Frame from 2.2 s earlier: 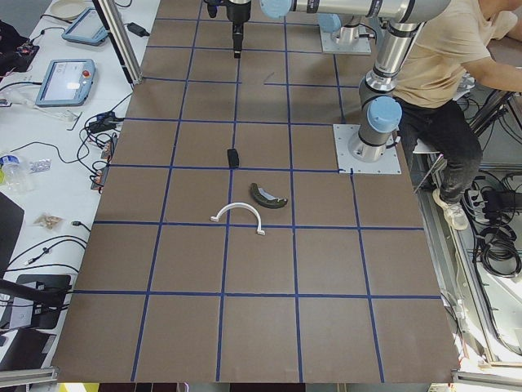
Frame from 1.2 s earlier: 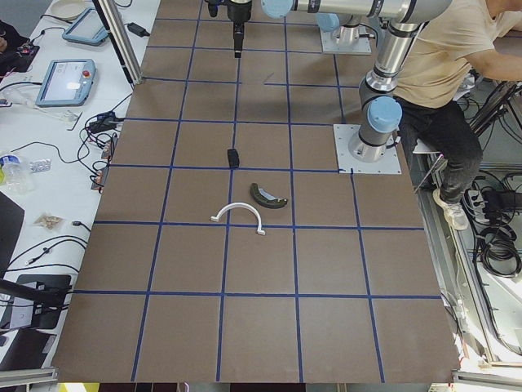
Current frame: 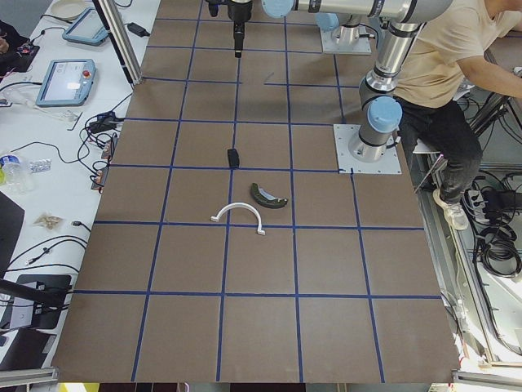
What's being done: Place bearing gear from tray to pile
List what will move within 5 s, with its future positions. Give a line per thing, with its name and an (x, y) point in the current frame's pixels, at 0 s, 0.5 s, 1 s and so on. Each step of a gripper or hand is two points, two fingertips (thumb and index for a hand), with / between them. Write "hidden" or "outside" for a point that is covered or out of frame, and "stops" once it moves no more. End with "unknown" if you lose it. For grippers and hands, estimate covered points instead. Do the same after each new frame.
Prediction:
hand on the left: outside outside outside outside outside outside outside outside outside (457, 90)/(452, 99) (440, 98)/(435, 107)
robot's left gripper: (238, 58)/(238, 42) (238, 58)/(238, 42) (238, 58)/(238, 42) (238, 58)/(238, 42) (238, 58)/(238, 42) (238, 58)/(238, 42) (238, 58)/(238, 42) (238, 58)/(238, 42) (238, 58)/(238, 42) (238, 61)/(239, 44) (234, 74)/(234, 58)
robot's right gripper: outside outside outside outside outside (231, 1)/outside (229, 26)/(230, 23) (237, 52)/(238, 49) (243, 71)/(244, 69) (250, 81)/(251, 79) (253, 85)/(254, 83)

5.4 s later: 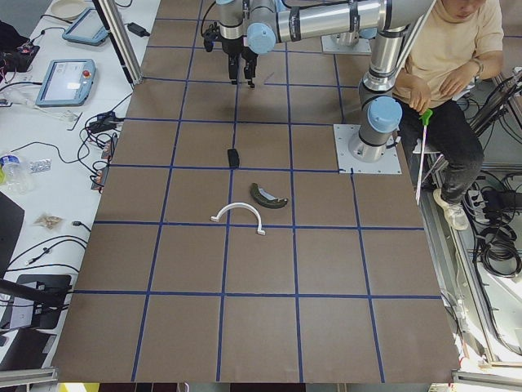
small black bearing gear: (252, 86) (252, 86) hidden hidden hidden hidden (245, 88) (251, 109) (258, 140) (259, 152) (260, 163)
hand on the left: (428, 103)/(423, 112) (448, 95)/(443, 106) outside outside outside outside outside outside outside outside outside
hand on the right: (445, 80)/(440, 91) (447, 97)/(443, 106) (452, 100)/(448, 109) (459, 95)/(454, 104) (465, 91)/(459, 101) (466, 93)/(459, 101) (469, 90)/(463, 99) (463, 96)/(458, 105) (454, 105)/(449, 114) stops
robot's left gripper: (235, 84)/(236, 68) (236, 100)/(236, 84) (243, 100)/(242, 86) (250, 94)/(250, 80) (253, 93)/(253, 80) (252, 93)/(252, 85) (248, 88)/(248, 84) (246, 108)/(246, 104) (259, 144)/(260, 139) (266, 157)/(266, 153) (264, 166)/(264, 162)
robot's right gripper: (250, 86)/(253, 80) (238, 66)/(243, 57) (235, 25)/(239, 16) outside outside outside outside outside outside stops

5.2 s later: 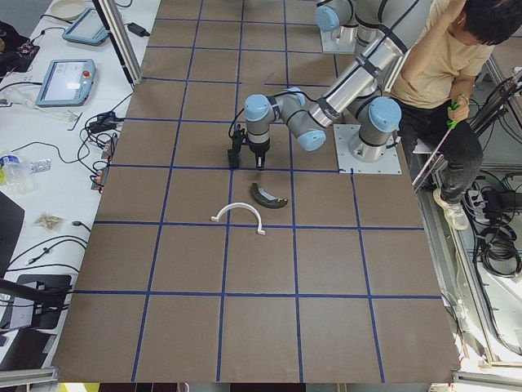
small black bearing gear: hidden hidden hidden hidden hidden hidden (240, 65) (245, 76) (250, 87) stops
hand on the left: outside outside outside (457, 66)/(458, 72) (439, 116)/(438, 123) (430, 144)/(427, 151) (437, 126)/(433, 133) (441, 116)/(437, 124) (444, 107)/(441, 114) (430, 129)/(426, 136) (422, 145)/(418, 154)
robot's left gripper: (262, 170)/(262, 165) (259, 174)/(259, 169) (258, 177)/(258, 166) (253, 163)/(254, 146) (246, 123)/(246, 106) (246, 82)/(246, 66) (251, 62)/(252, 45) (252, 60)/(253, 44) (252, 61)/(253, 45) (250, 74)/(251, 58) (246, 86)/(246, 71)
robot's right gripper: outside outside outside outside (221, 8)/(222, 6) (226, 41)/(227, 40) (238, 70)/(239, 69) (248, 87)/(249, 85) (241, 83)/(245, 76) (233, 53)/(237, 45) (234, 21)/(238, 13)

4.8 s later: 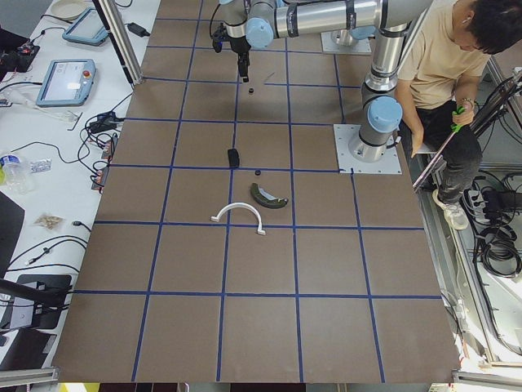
small black bearing gear: (251, 90) (251, 90) (251, 90) (251, 90) (251, 90) (250, 95) (247, 110) (244, 126) (244, 140) (245, 154) (247, 167)
hand on the left: (417, 149)/(412, 157) (432, 140)/(428, 149) (446, 131)/(445, 140) (455, 127)/(453, 137) (458, 127)/(454, 138) (460, 127)/(455, 138) (458, 127)/(454, 138) (457, 127)/(453, 138) (458, 125)/(454, 136) (461, 121)/(457, 132) (464, 118)/(460, 128)
hand on the right: (458, 109)/(453, 117) (458, 112)/(452, 120) (457, 115)/(451, 124) (452, 114)/(447, 122) (443, 108)/(438, 116) (436, 104)/(432, 111) (436, 103)/(431, 110) (436, 101)/(431, 108) (438, 104)/(433, 112) (441, 110)/(437, 118) (445, 116)/(440, 125)
robot's left gripper: (246, 83)/(247, 68) (244, 91)/(245, 77) (251, 93)/(251, 81) (254, 96)/(253, 84) (251, 95)/(251, 87) (249, 92)/(249, 89) (244, 97)/(244, 93) (243, 124)/(244, 120) (245, 153)/(247, 149) (249, 170)/(250, 166) (247, 174)/(248, 170)
robot's right gripper: (234, 32)/(237, 24) (238, 9)/(241, 1) outside outside stops

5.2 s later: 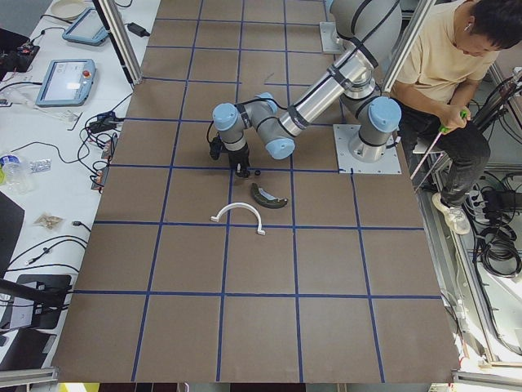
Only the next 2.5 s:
hand on the left: (465, 117)/(462, 127) (468, 124)/(464, 135) (470, 131)/(466, 143) (467, 127)/(462, 138) (463, 122)/(459, 133) (460, 115)/(457, 125)
hand on the right: (446, 119)/(442, 128) (443, 130)/(440, 139) (441, 140)/(438, 148) (443, 133)/(442, 141) (444, 126)/(443, 134) (433, 121)/(430, 128)
robot's left gripper: (246, 177)/(248, 168) (242, 173)/(246, 155) (236, 138)/(240, 121) (234, 88)/(235, 71) (242, 59)/(243, 43) (245, 56)/(247, 40)

